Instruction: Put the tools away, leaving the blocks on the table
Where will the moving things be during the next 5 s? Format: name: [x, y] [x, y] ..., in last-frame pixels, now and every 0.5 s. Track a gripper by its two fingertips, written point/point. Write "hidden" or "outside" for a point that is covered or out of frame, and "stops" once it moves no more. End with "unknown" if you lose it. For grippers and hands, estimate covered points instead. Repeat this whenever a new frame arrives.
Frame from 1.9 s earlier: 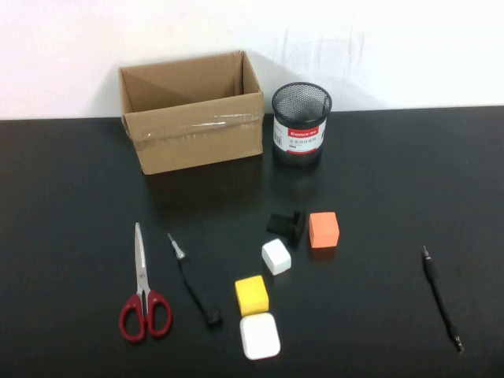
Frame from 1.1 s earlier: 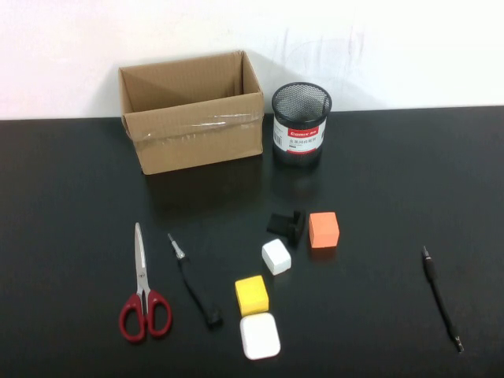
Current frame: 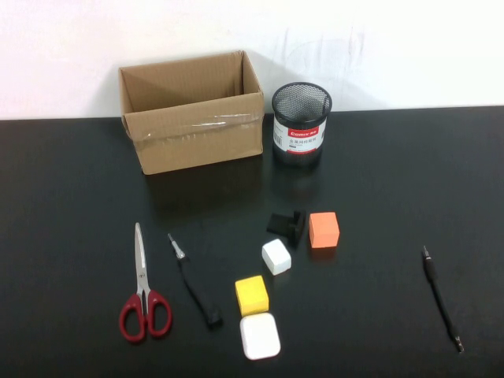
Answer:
robot's right gripper: outside outside outside outside outside outside outside outside [500, 255]/outside [438, 243]/[460, 236] [420, 275]/[440, 269]

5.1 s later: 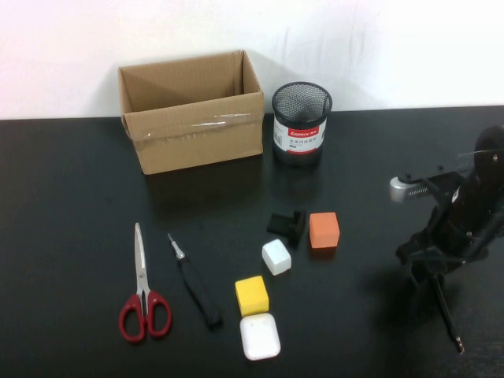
thin black screwdriver: [441, 298] [444, 296] [445, 296] [445, 296] [445, 296] [442, 297] [445, 265] [452, 180] [436, 143] [359, 121] [335, 90]
robot's right gripper: [418, 274]/[438, 269] [427, 269]/[429, 268] [430, 247]/[430, 247] [423, 235]/[439, 231] [415, 269]/[437, 263] [423, 272]/[427, 271] [427, 228]/[431, 227] [441, 150]/[445, 149] [429, 114]/[433, 112] [354, 97]/[358, 95] [308, 31]/[311, 29]

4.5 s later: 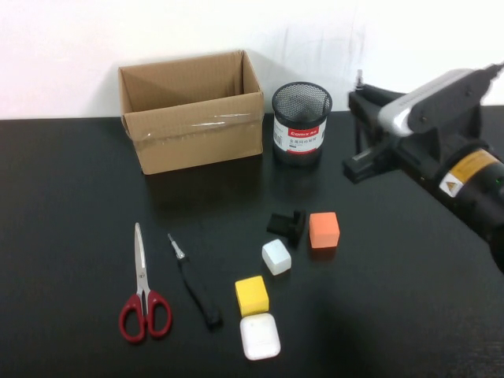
thin black screwdriver: [359, 121] [335, 90] [311, 58] [287, 109] [308, 113] stops
robot's right gripper: [354, 97]/[358, 95] [308, 31]/[311, 29] [306, 36]/[309, 35] [304, 42]/[316, 38] [347, 5]/[349, 4] [451, 51]/[452, 51] outside outside outside outside outside

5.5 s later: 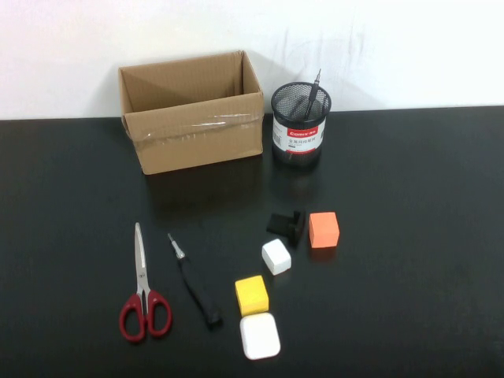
thick black-handled screwdriver: [196, 286] [196, 286] [196, 286] [196, 286] [196, 286] [196, 286] [196, 286] [196, 286] [198, 284] [211, 150] [251, 47]
robot's left gripper: outside outside outside outside outside outside [156, 236]/[157, 236] [176, 271]/[199, 260] [188, 272]/[203, 265] [240, 178]/[251, 177] [256, 4]/[269, 5]

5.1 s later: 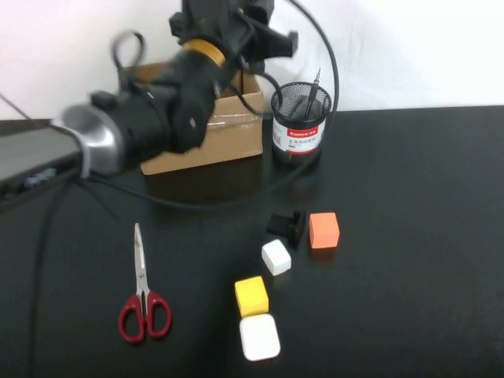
thin black screwdriver: [307, 112] [307, 112] [299, 110] [293, 109] stops
thick black-handled screwdriver: [259, 27] [303, 52] [301, 83] [300, 109] stops
red-handled scissors: [144, 293] [144, 293] [144, 293] [144, 293] [144, 293] [144, 293] [144, 293] [143, 292] [129, 199] [148, 56] [181, 70]
robot's left gripper: outside/[272, 1] [303, 29]/[314, 32] [297, 40]/[318, 44] outside [122, 89]/[122, 89] [131, 214]/[131, 214] [137, 268]/[155, 265] [145, 288]/[152, 287] [135, 187]/[141, 188] [161, 13]/[168, 17] [173, 34]/[185, 41]

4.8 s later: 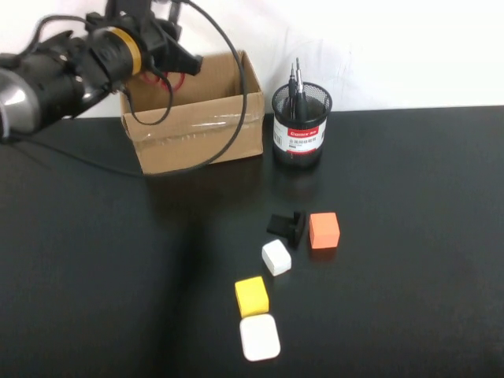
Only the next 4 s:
red-handled scissors: [168, 47] [202, 104] stops
robot's left gripper: [173, 29]/[179, 32] [146, 20]/[165, 29] outside [56, 181]/[56, 181] [55, 320]/[55, 320] [53, 339]/[53, 339] [2, 272]/[2, 272] outside outside

